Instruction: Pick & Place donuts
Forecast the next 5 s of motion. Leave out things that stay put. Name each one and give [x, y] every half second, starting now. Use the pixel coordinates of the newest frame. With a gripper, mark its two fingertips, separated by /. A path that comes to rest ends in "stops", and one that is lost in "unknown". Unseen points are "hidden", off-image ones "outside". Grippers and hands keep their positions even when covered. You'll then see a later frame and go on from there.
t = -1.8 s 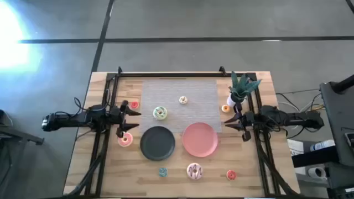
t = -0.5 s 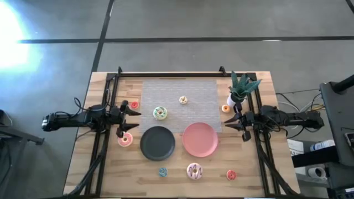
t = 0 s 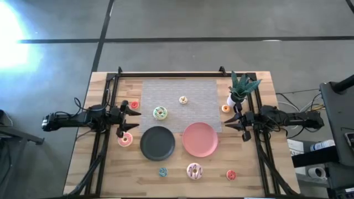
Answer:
small orange donut: [226, 108] [226, 108] [226, 108] [226, 108] [226, 108] [226, 108] hidden hidden hidden hidden [197, 107]
robot's right gripper: [225, 126]/[224, 124] [225, 126]/[224, 124] [225, 125]/[224, 124] [225, 116]/[224, 116] [222, 121]/[223, 123] [227, 111]/[231, 113] [225, 113]/[229, 115] [227, 109]/[231, 111] [225, 109]/[228, 111] [220, 108]/[220, 108] [189, 110]/[189, 110]

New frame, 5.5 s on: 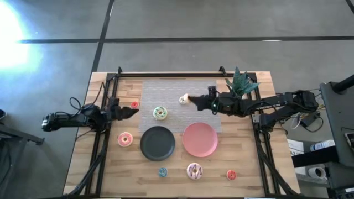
small orange donut: [187, 98] [189, 85] [163, 91] [150, 94] [150, 97] [149, 100] [149, 101] [150, 100] [154, 101] [157, 101] [158, 100]
robot's left gripper: [139, 111]/[136, 111] [140, 105]/[136, 100] [141, 97]/[134, 91] [147, 96]/[141, 90] [150, 99]/[145, 94] [151, 99]/[146, 93] [152, 100]/[147, 94] [153, 101]/[148, 96] [153, 101]/[151, 99] [156, 100]/[155, 100] [156, 100]/[155, 99]
robot's right gripper: [188, 97]/[188, 97] [189, 83]/[189, 83] [163, 89]/[163, 89] [152, 93]/[152, 92] [150, 98]/[150, 97] [150, 101]/[150, 100] [150, 100]/[150, 100] [151, 99]/[151, 99] [153, 99]/[153, 99] [158, 100]/[158, 100] [156, 105]/[159, 101]

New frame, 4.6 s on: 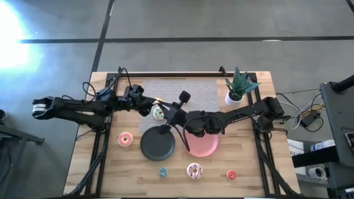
small orange donut: [158, 101] [158, 99] [159, 113] [155, 129] [148, 137] [149, 139] [151, 144] [152, 146] [151, 147] [153, 144] [155, 114]
robot's left gripper: [156, 100]/[155, 100] [156, 100]/[155, 99] [160, 114]/[160, 114] [154, 130]/[155, 130] [148, 138]/[149, 138] [148, 139]/[149, 141] [147, 131]/[150, 135] [149, 137]/[150, 141] [151, 142]/[151, 147] [154, 141]/[154, 142] [153, 112]/[153, 112]
robot's right gripper: [158, 100]/[158, 100] [156, 107]/[160, 100] [170, 103]/[177, 94] [191, 100]/[199, 95] [189, 105]/[196, 99] [188, 104]/[195, 99] [188, 103]/[196, 98] [188, 105]/[195, 99] [188, 108]/[195, 102] [189, 108]/[196, 103] [173, 116]/[179, 111]

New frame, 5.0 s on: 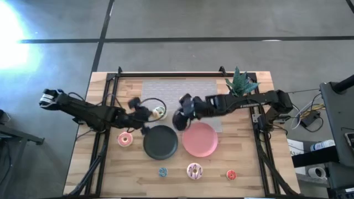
small orange donut: [155, 114] [155, 102] [162, 102] [165, 102] [166, 103] [165, 113] [164, 127] hidden hidden hidden hidden
robot's left gripper: [153, 112]/[153, 112] [152, 100]/[152, 100] [158, 100]/[158, 100] [161, 100]/[161, 100] [161, 102]/[162, 104] [145, 103]/[148, 107] [140, 110]/[143, 113] [143, 119]/[145, 122] [143, 118]/[145, 122] [142, 120]/[145, 123] [141, 121]/[143, 124]
robot's right gripper: [173, 116]/[179, 111] [162, 105]/[165, 97] [162, 105]/[165, 97] [165, 106]/[167, 100] [167, 104]/[167, 104] [168, 120]/[168, 120] [168, 135]/[168, 135] [169, 133]/[169, 133] [169, 137]/[169, 135] [172, 145]/[169, 139] [175, 140]/[174, 132]

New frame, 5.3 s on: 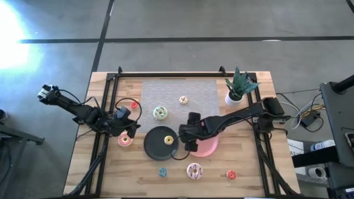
small red donut: [134, 104] [134, 104] [134, 104] [134, 104] [136, 105] [139, 105] [152, 118] [158, 131] [158, 134] stops
robot's left gripper: [138, 123]/[140, 125] [130, 115]/[134, 117] [131, 99]/[134, 100] [132, 102]/[136, 103] [132, 103]/[135, 105] [138, 102]/[138, 102] [154, 116]/[154, 116] [158, 131]/[158, 131] [160, 134]/[160, 134] [158, 131]/[161, 133] [155, 131]/[159, 133]
robot's right gripper: [185, 136]/[186, 128] [190, 134]/[194, 127] [186, 121]/[190, 115] [186, 117]/[190, 111] [186, 116]/[191, 110] [187, 115]/[191, 109] [186, 115]/[191, 109] [190, 123]/[195, 117] [191, 124]/[194, 117] [189, 122]/[192, 115] [185, 106]/[190, 102]

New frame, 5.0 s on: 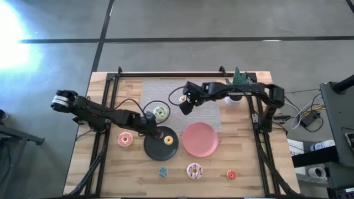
small white donut: [183, 100] hidden hidden hidden hidden hidden [166, 143] hidden hidden hidden hidden
robot's left gripper: [155, 131]/[159, 133] [156, 125]/[159, 127] [155, 123]/[158, 125] [154, 123]/[158, 125] [154, 123]/[157, 125] [145, 123]/[149, 125] [134, 117]/[138, 118] [134, 116]/[138, 118] [134, 117]/[138, 119] [151, 135]/[152, 138] [160, 145]/[160, 149]
robot's right gripper: [185, 106]/[190, 102] [185, 101]/[190, 97] [182, 101]/[187, 97] [184, 100]/[187, 97] [184, 100]/[184, 99] [174, 116]/[175, 116] [168, 144]/[168, 144] [168, 150]/[168, 149] [168, 150]/[172, 146] stops

